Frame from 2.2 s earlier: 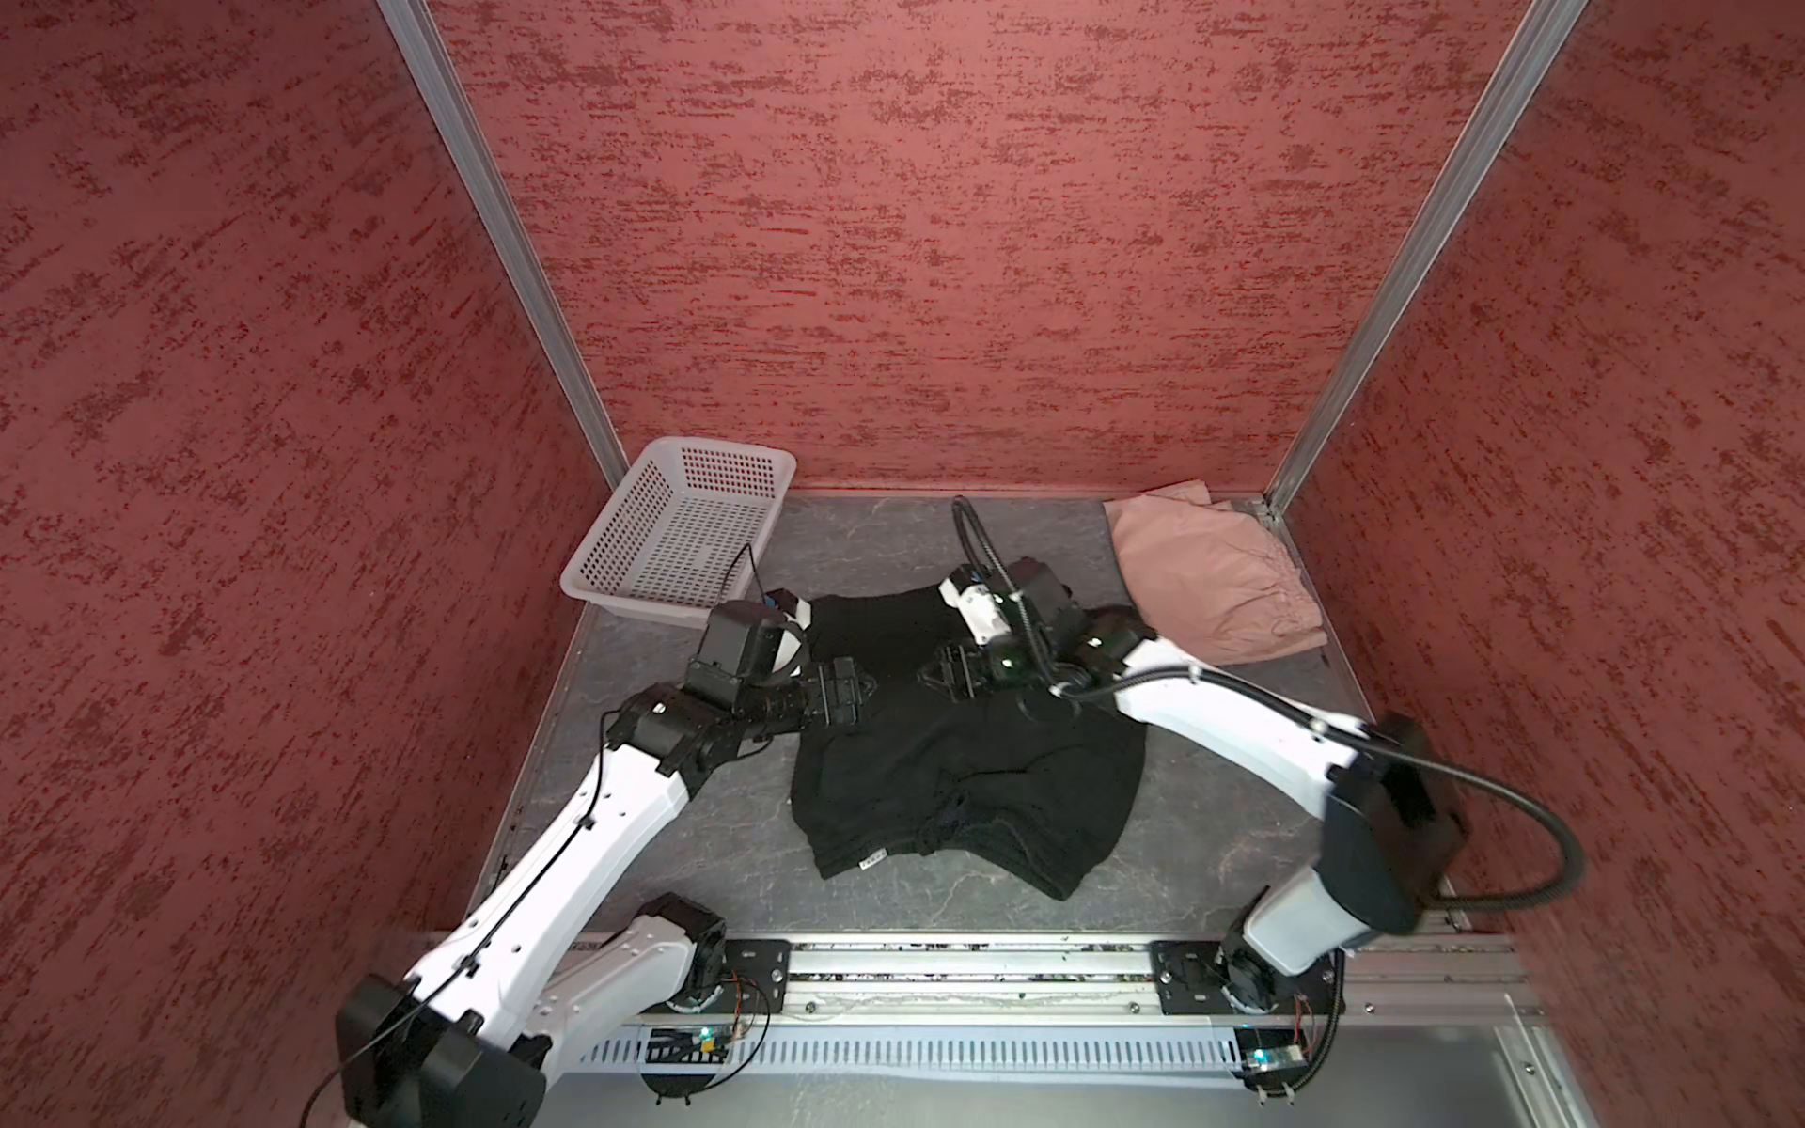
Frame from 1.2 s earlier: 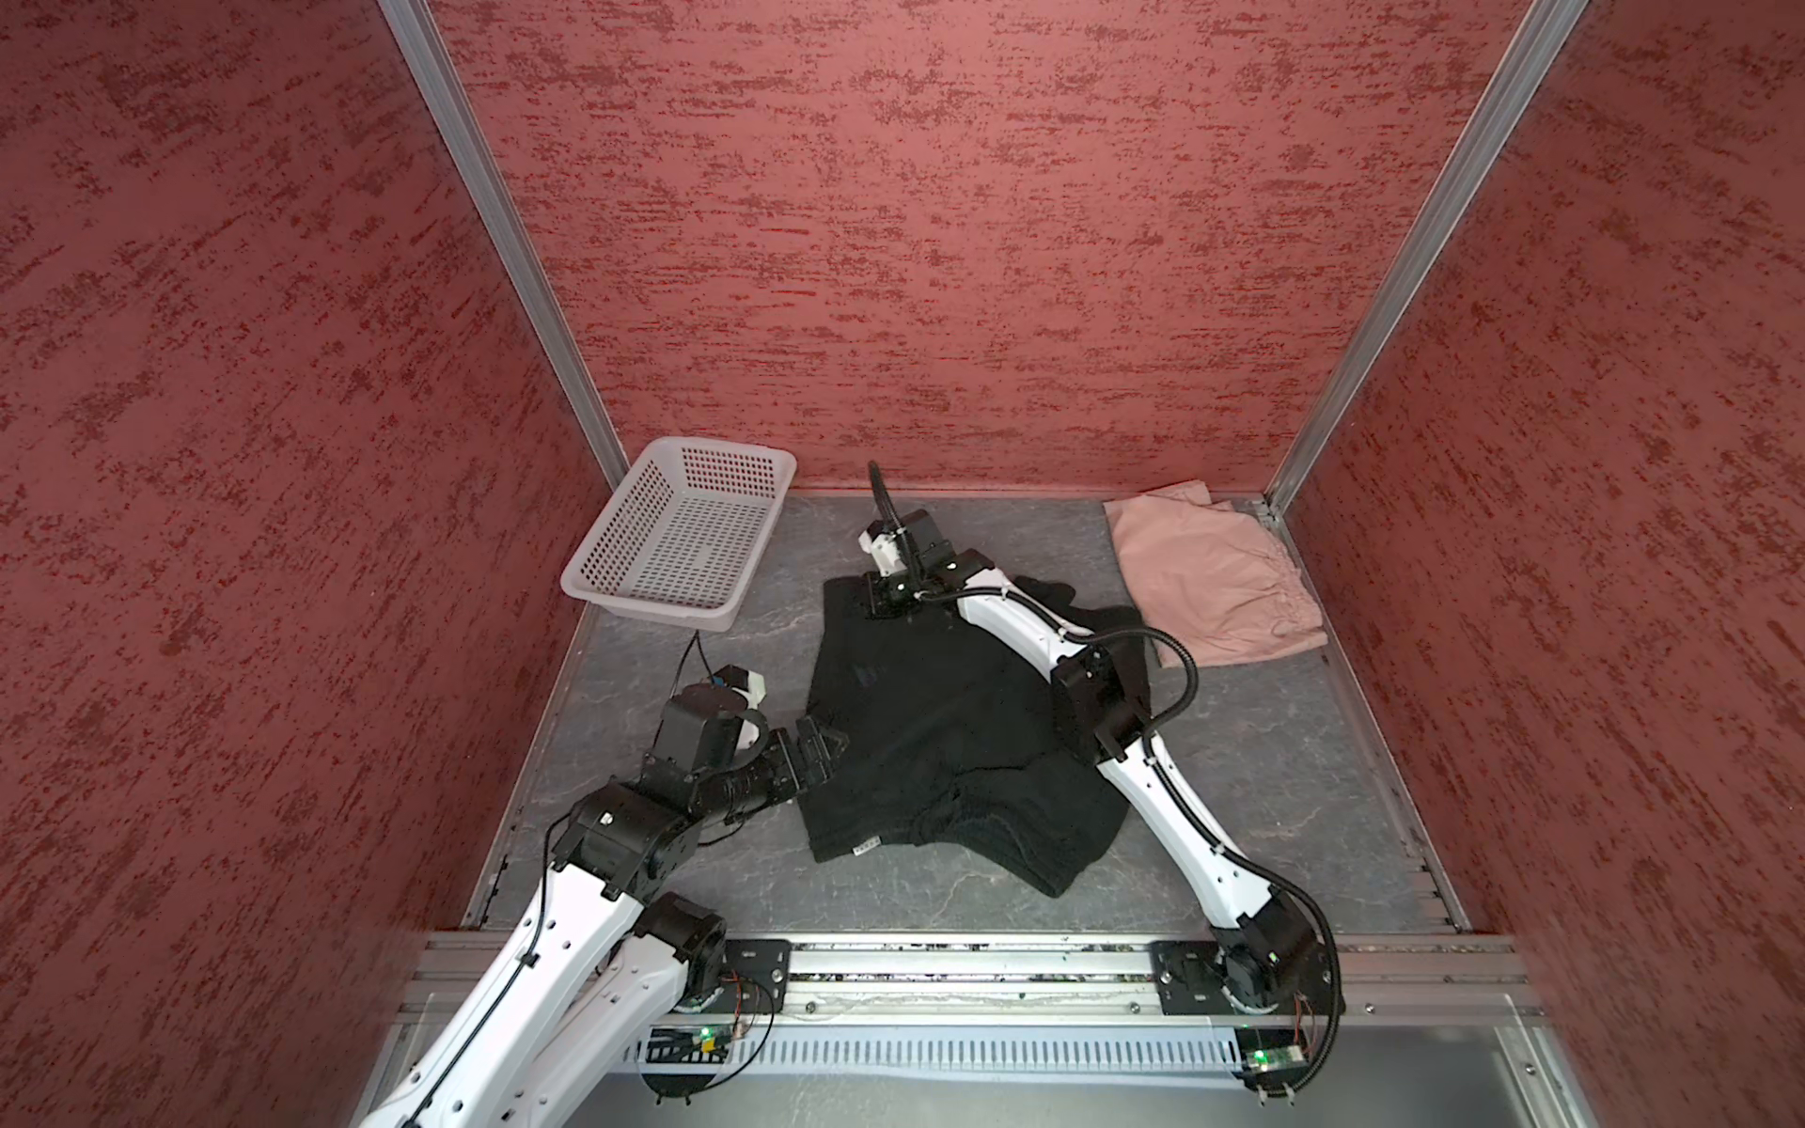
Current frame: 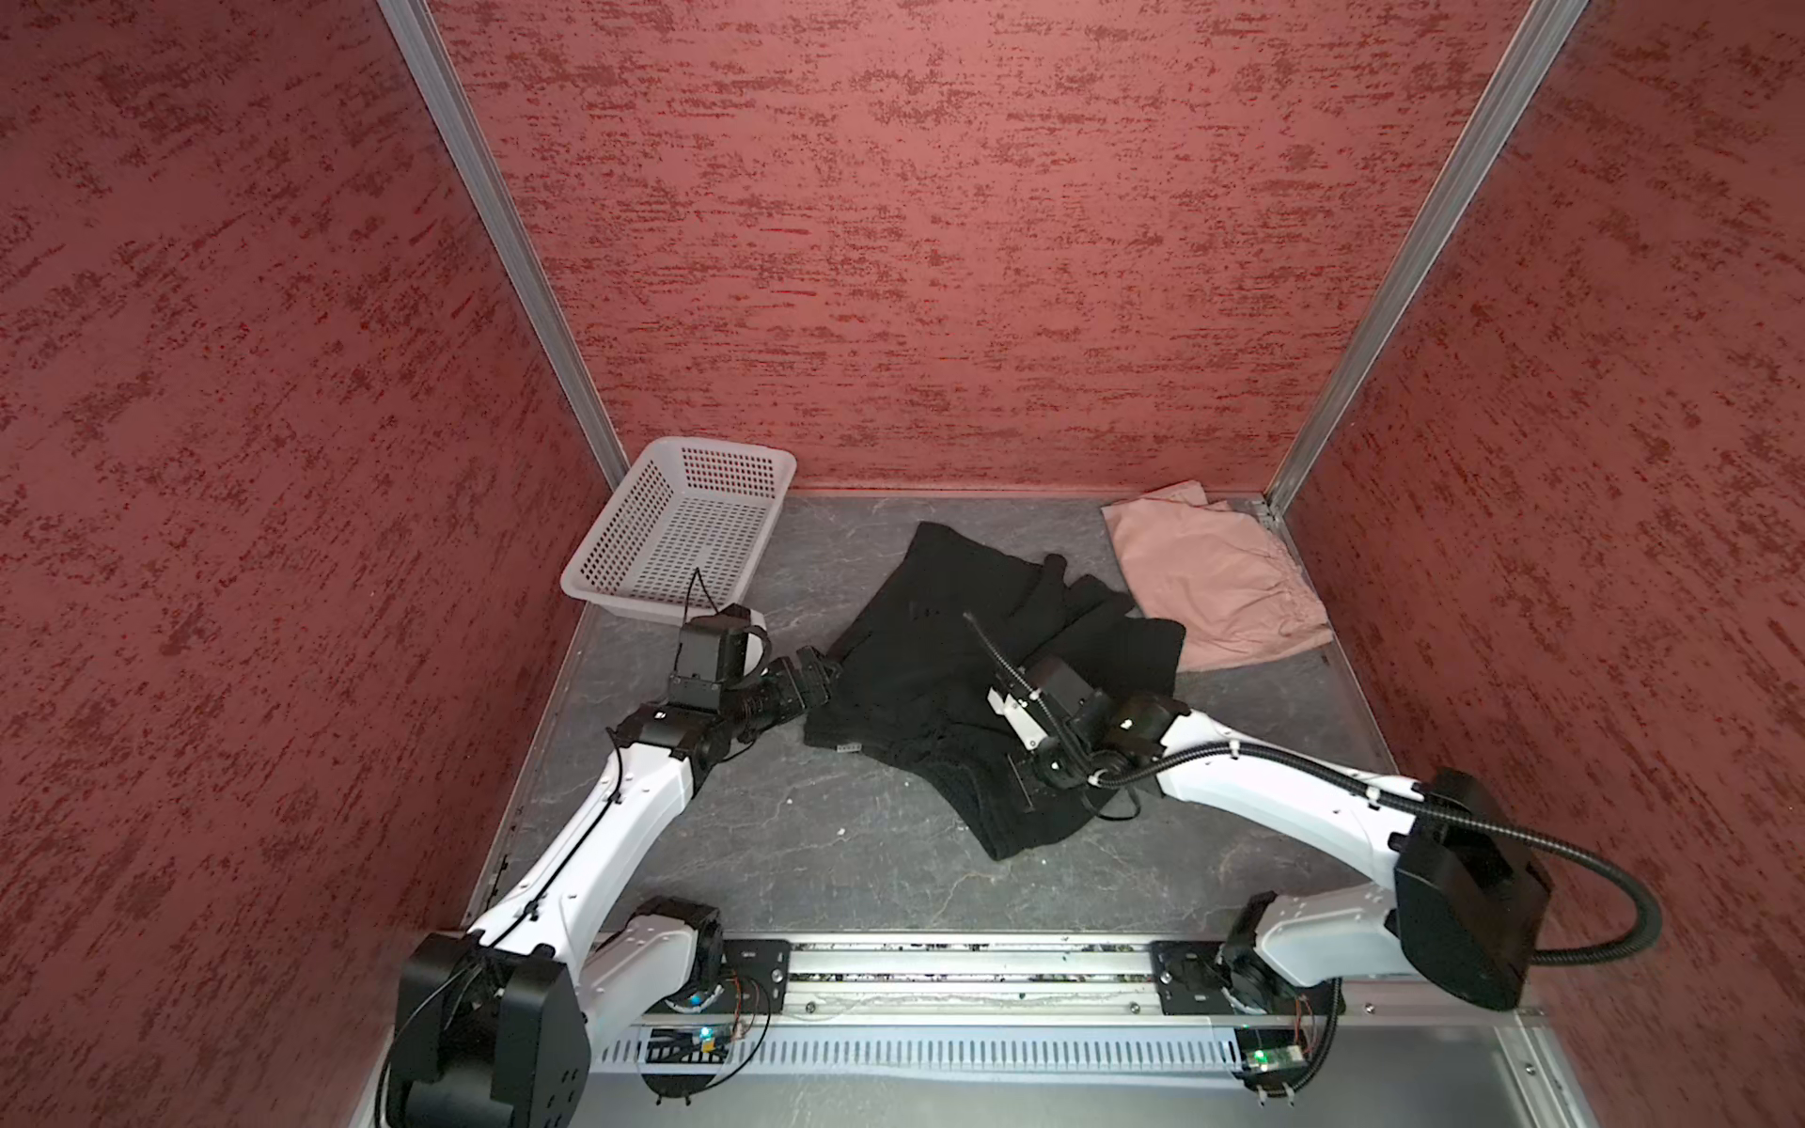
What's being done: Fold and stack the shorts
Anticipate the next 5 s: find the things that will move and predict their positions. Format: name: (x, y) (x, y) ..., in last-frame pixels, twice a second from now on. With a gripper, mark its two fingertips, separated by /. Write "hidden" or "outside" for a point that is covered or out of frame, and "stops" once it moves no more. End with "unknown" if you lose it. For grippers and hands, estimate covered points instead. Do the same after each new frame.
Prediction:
black shorts: (996, 680) (981, 688) (965, 725) (967, 730) (967, 729) (966, 717) (959, 686) stops
robot's left gripper: (784, 699)/(838, 669) (745, 692)/(799, 659) (739, 706)/(790, 669) (782, 743)/(831, 707) (782, 727)/(831, 690) (803, 674)/(806, 671) (788, 611)/(791, 610) (764, 615)/(816, 588) (788, 777)/(846, 748) (790, 782)/(842, 758) (809, 782)/(844, 767)
robot's right gripper: (1013, 779)/(1014, 778) (946, 841)/(947, 841) (842, 775)/(863, 754) (974, 611)/(1015, 603) (963, 565)/(1001, 557) (967, 563)/(968, 563) (1007, 506)/(1009, 506) (1013, 511)/(1054, 510) (1110, 687)/(1156, 699) (1116, 764)/(1145, 778) (1109, 765)/(1122, 771)

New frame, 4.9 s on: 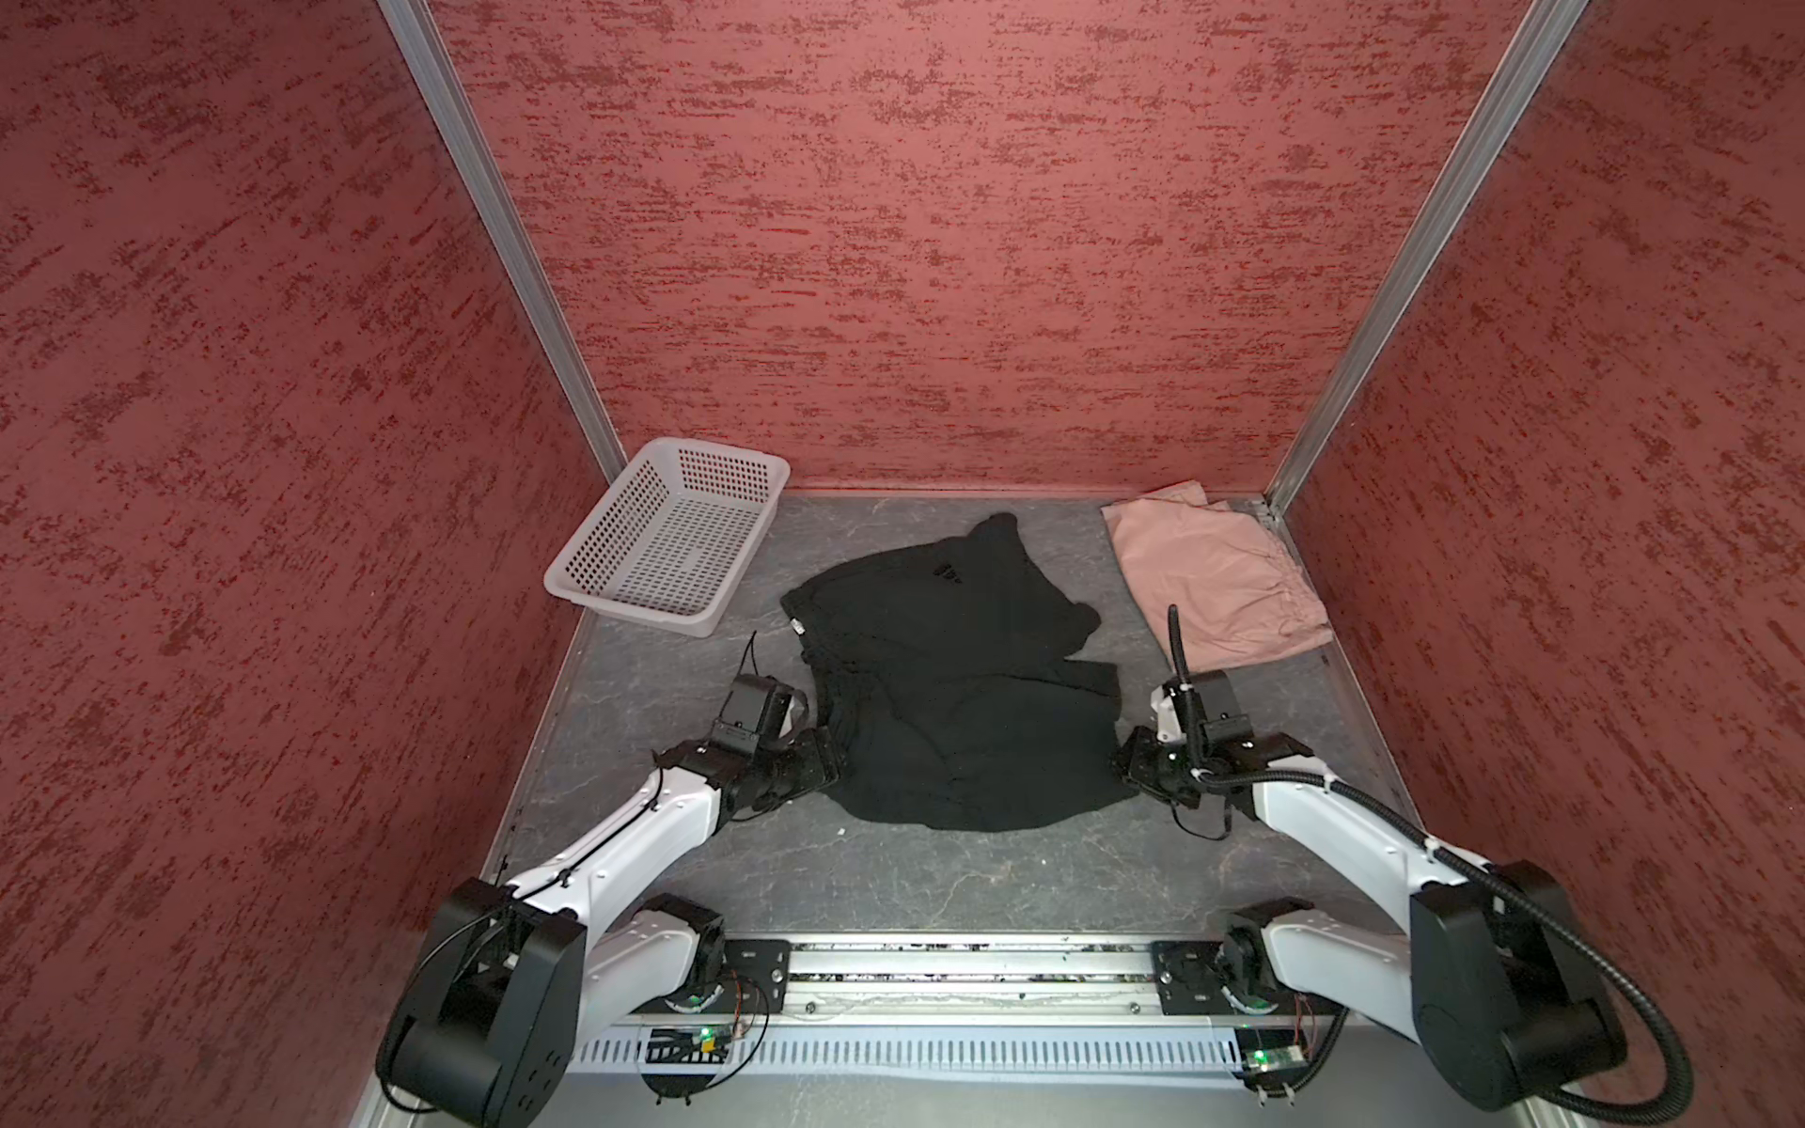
robot's left gripper: (804, 779)/(847, 760) (810, 785)/(811, 784) (789, 795)/(805, 784) (769, 776)/(830, 736) (768, 767)/(827, 729) (783, 753)/(844, 724) (809, 735)/(852, 723) (822, 748)/(844, 742) (811, 738)/(811, 738) (759, 759)/(821, 728) (791, 661)/(848, 637)
robot's right gripper: (1109, 765)/(1127, 775) (1123, 750)/(1124, 751) (1122, 752)/(1150, 766) (1039, 608)/(1082, 611) (973, 538)/(1002, 535) (997, 522)/(999, 522) (1012, 484)/(1013, 484) (1020, 480)/(1021, 480) (1033, 478)/(1040, 479) (1034, 496)/(1071, 499) (1073, 577)/(1114, 584)

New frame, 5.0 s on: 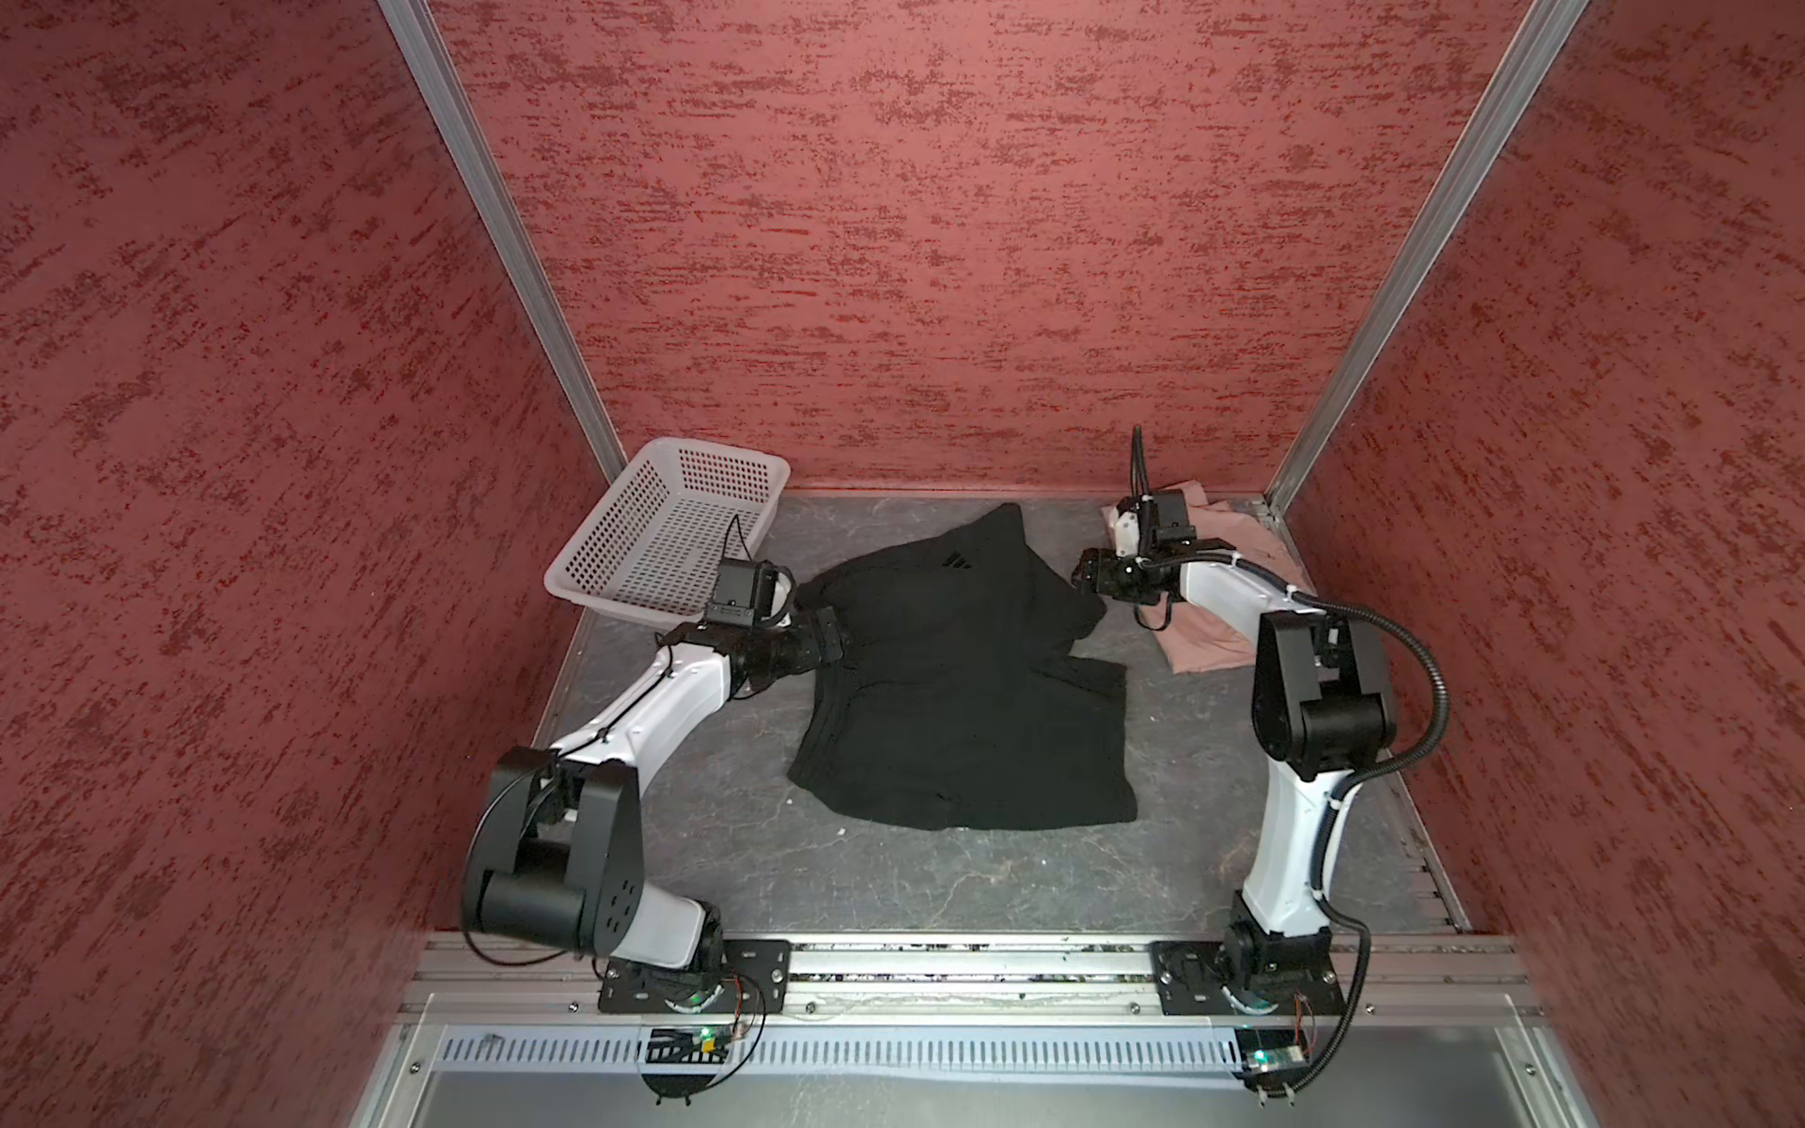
robot's left gripper: (791, 661)/(848, 637) (814, 621)/(871, 604) (823, 603)/(878, 591) (832, 623)/(884, 611) (842, 602)/(893, 593) (784, 622)/(844, 607) (722, 724)/(773, 683) (740, 747)/(787, 704) (745, 763)/(796, 721) (752, 769)/(806, 730) (768, 806)/(820, 764)
robot's right gripper: (1073, 577)/(1114, 584) (1095, 629)/(1125, 635) (1091, 576)/(1093, 576) (1078, 628)/(1079, 628) (1093, 641)/(1116, 650) (1009, 667)/(1042, 656) (980, 855)/(1020, 814) (1038, 846)/(1094, 810) (1069, 833)/(1125, 815) (1073, 828)/(1113, 812) (1083, 819)/(1085, 819)

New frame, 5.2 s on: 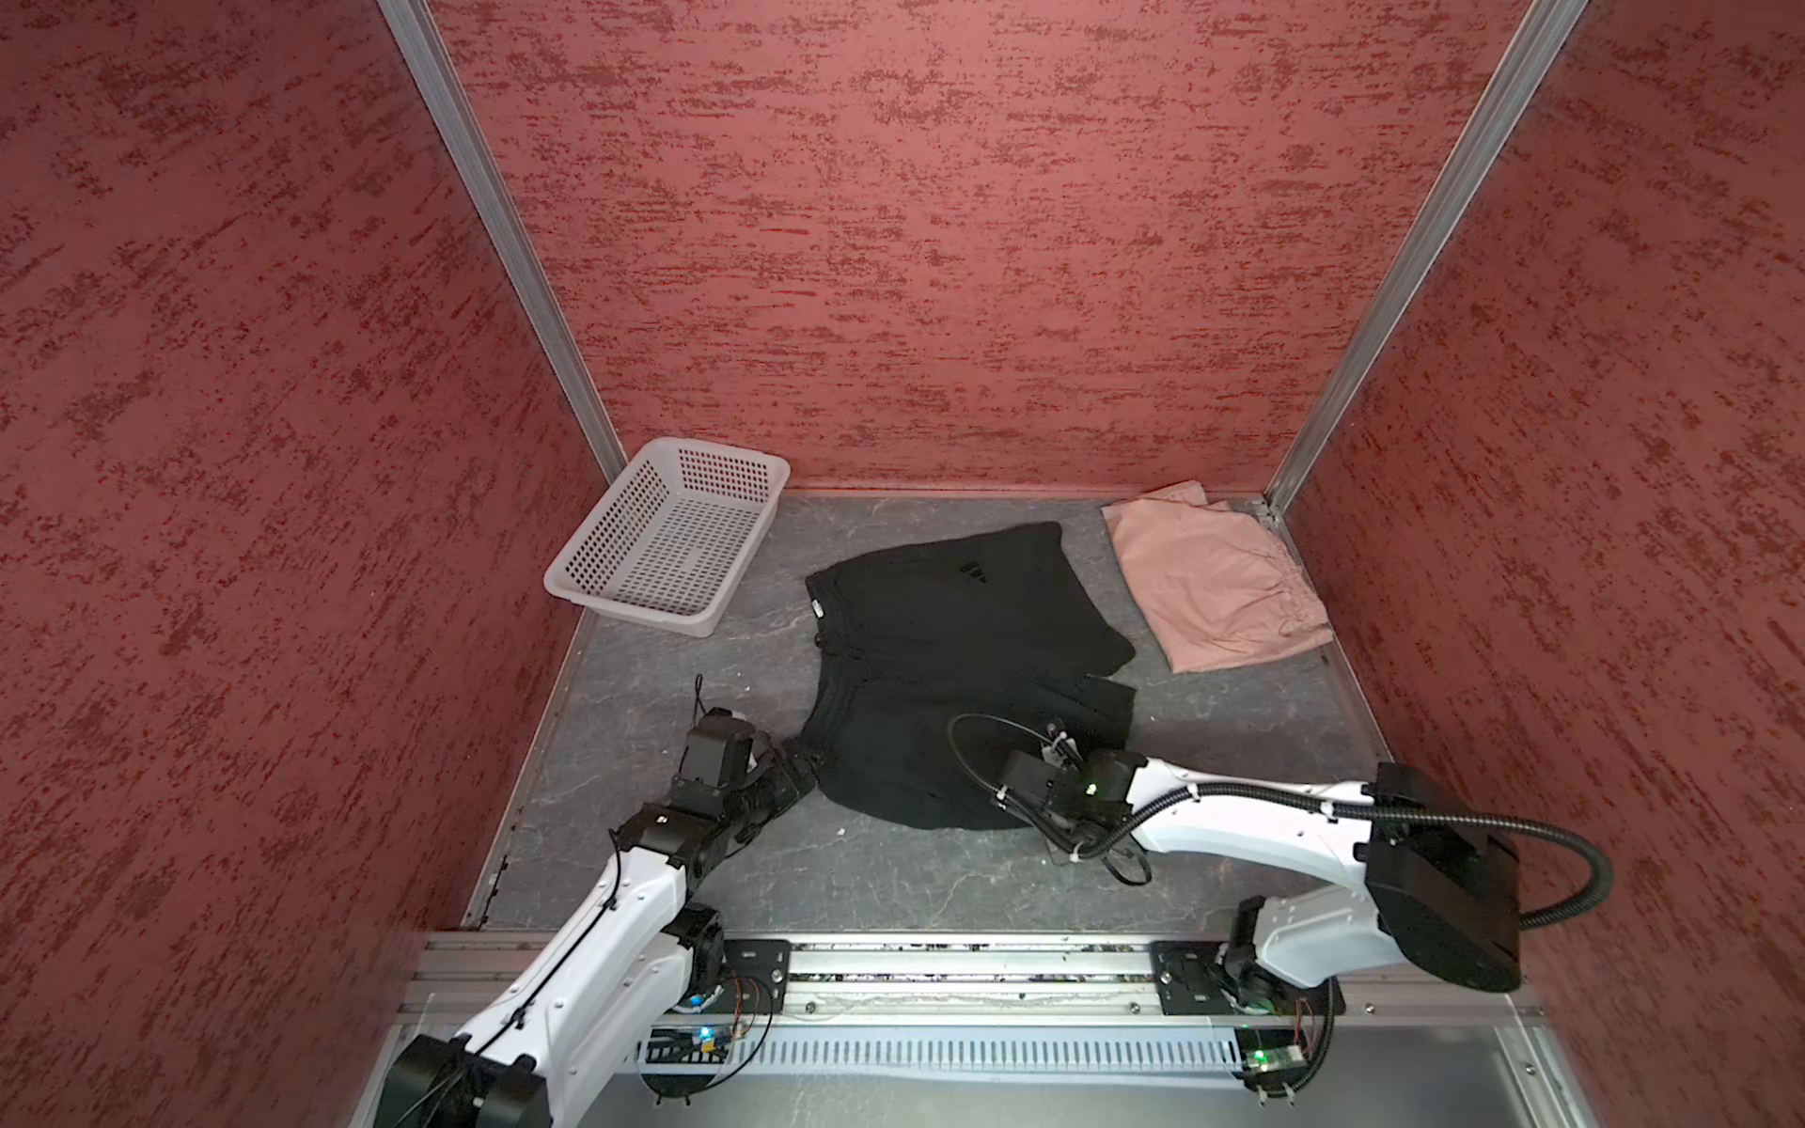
robot's left gripper: (777, 796)/(823, 758) (790, 773)/(826, 746) (806, 750)/(808, 749) (794, 750)/(797, 748) (779, 778)/(781, 775) (773, 718)/(776, 715) (771, 736)/(774, 734) (764, 757)/(767, 755) (759, 714)/(761, 712) (758, 709)/(761, 706) (736, 707)/(761, 684)
robot's right gripper: (1081, 821)/(1084, 820) (1078, 816)/(1081, 815) (1078, 809)/(1080, 809) (1086, 808)/(1088, 808) (1103, 781)/(1105, 781) (1132, 677)/(1134, 677) (1148, 699)/(1151, 699) (1143, 686)/(1145, 686) (1087, 575)/(1090, 574) (1038, 558)/(1039, 557) (1008, 553)/(1016, 548)

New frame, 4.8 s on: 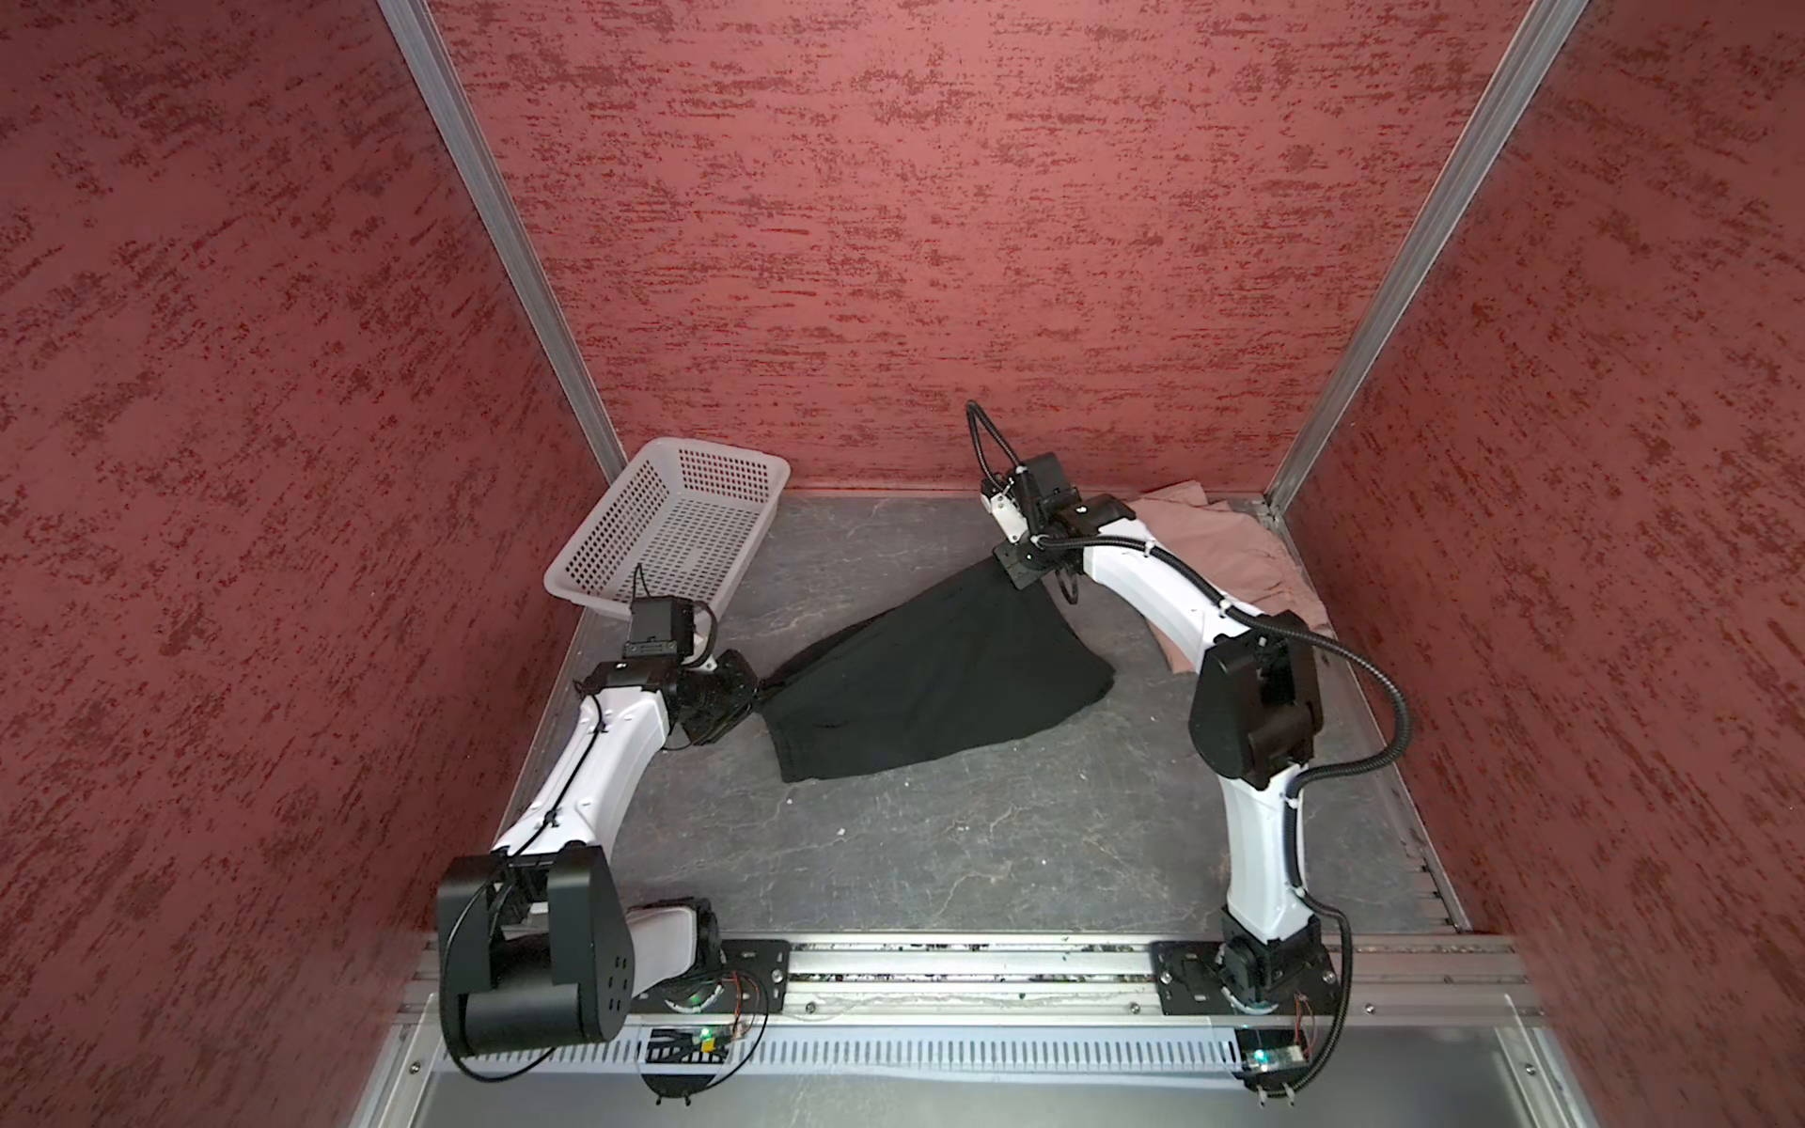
robot's left gripper: (756, 701)/(759, 698) (714, 704)/(767, 660) (716, 662)/(774, 625) (810, 663)/(862, 639) (789, 692)/(836, 662) (797, 635)/(842, 610) (835, 643)/(884, 624) (806, 696)/(852, 669) (749, 650)/(802, 624) (741, 766)/(785, 720) (750, 784)/(787, 732)
robot's right gripper: (1023, 556)/(1025, 555) (998, 543)/(1042, 522) (1013, 572)/(1024, 569) (972, 584)/(973, 583) (949, 566)/(952, 566) (977, 565)/(985, 565) (1029, 631)/(1033, 631) (1072, 667)/(1075, 669) (1004, 603)/(1018, 603) (900, 618)/(905, 618) (936, 629)/(963, 627)

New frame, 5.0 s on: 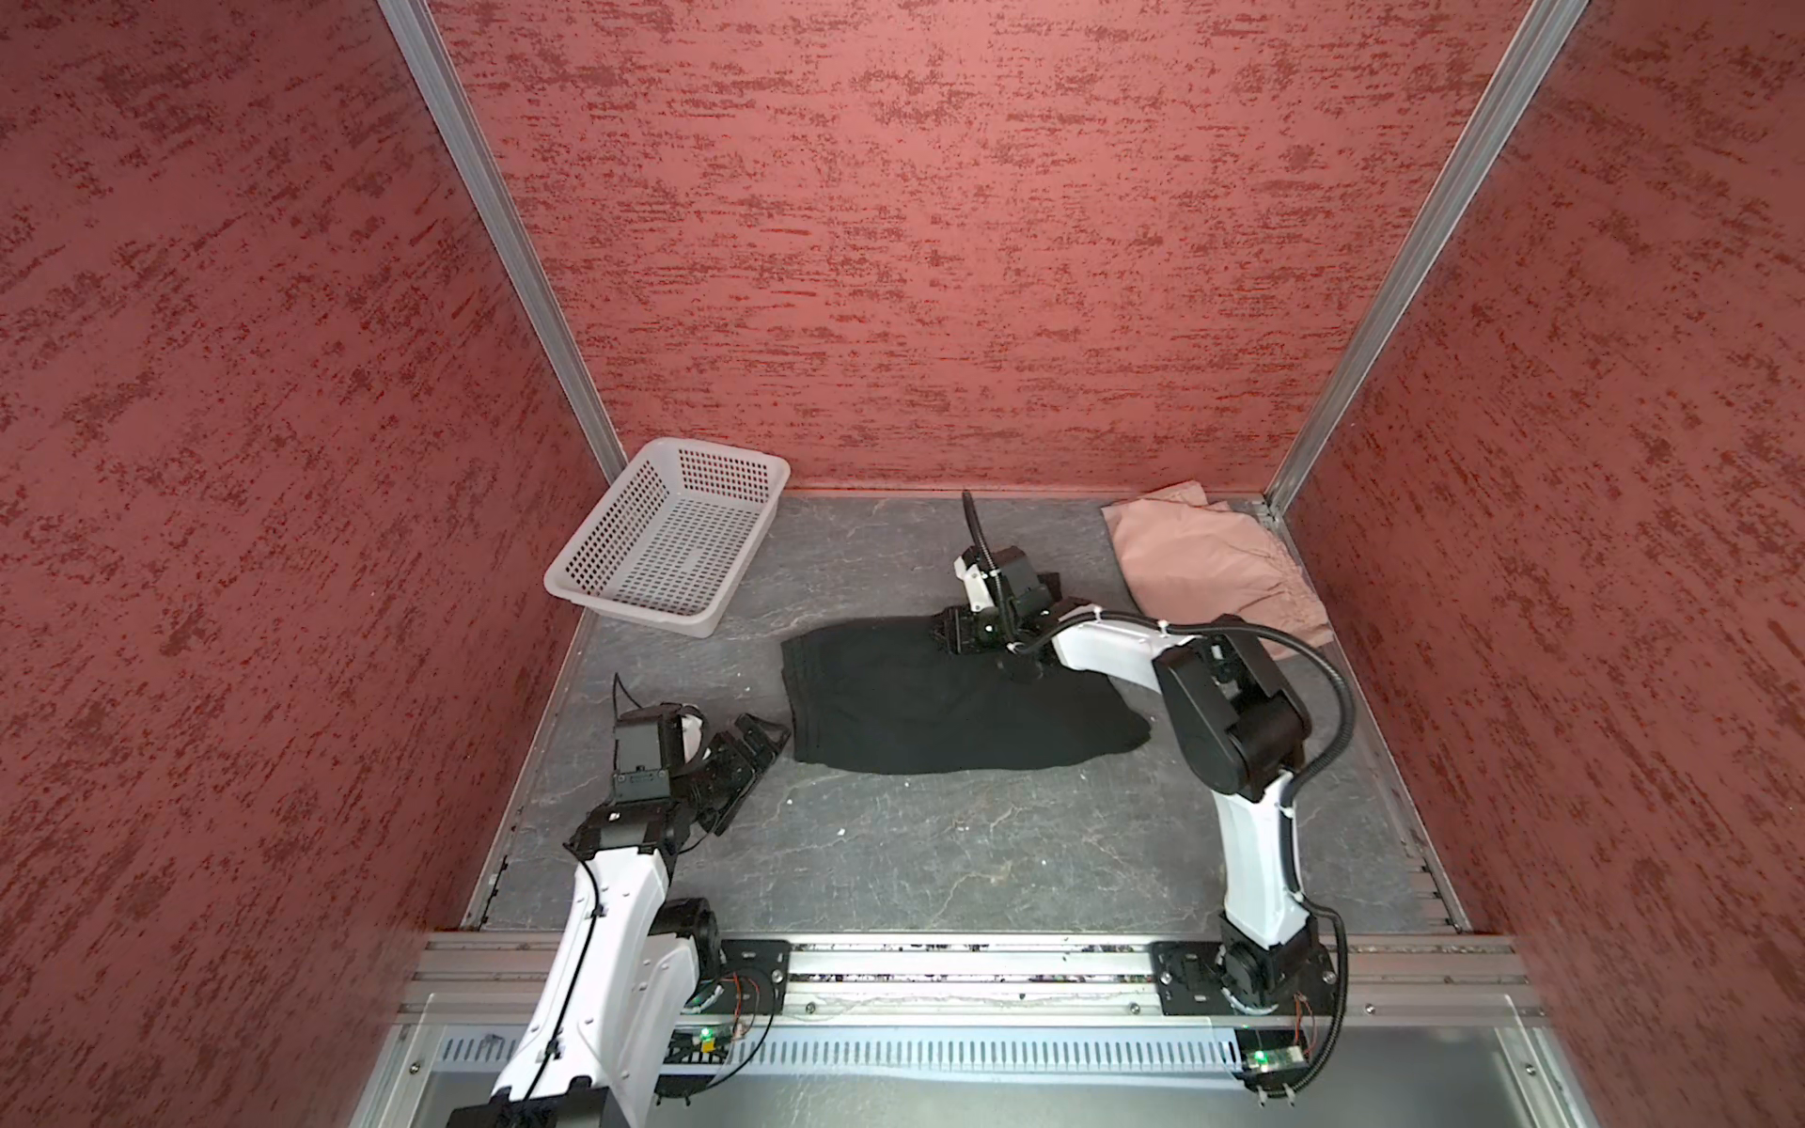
black shorts: (965, 688) (970, 685) (970, 688) (974, 687) (985, 686) (991, 687) stops
robot's left gripper: (750, 784)/(787, 732) (763, 762)/(804, 719) (794, 715)/(843, 689) (838, 753)/(890, 733) (810, 748)/(859, 715) (702, 725)/(741, 673) (697, 721)/(729, 670) (705, 713)/(733, 663) (732, 737)/(761, 687) (793, 774)/(819, 725) (820, 745)/(839, 698)
robot's right gripper: (936, 629)/(963, 627) (986, 673)/(1027, 671) (1036, 714)/(1080, 722) (1058, 688)/(1104, 693) (974, 726)/(1015, 695) (900, 832)/(922, 765) (873, 810)/(891, 744) (852, 786)/(866, 737) (860, 754)/(863, 749) stops

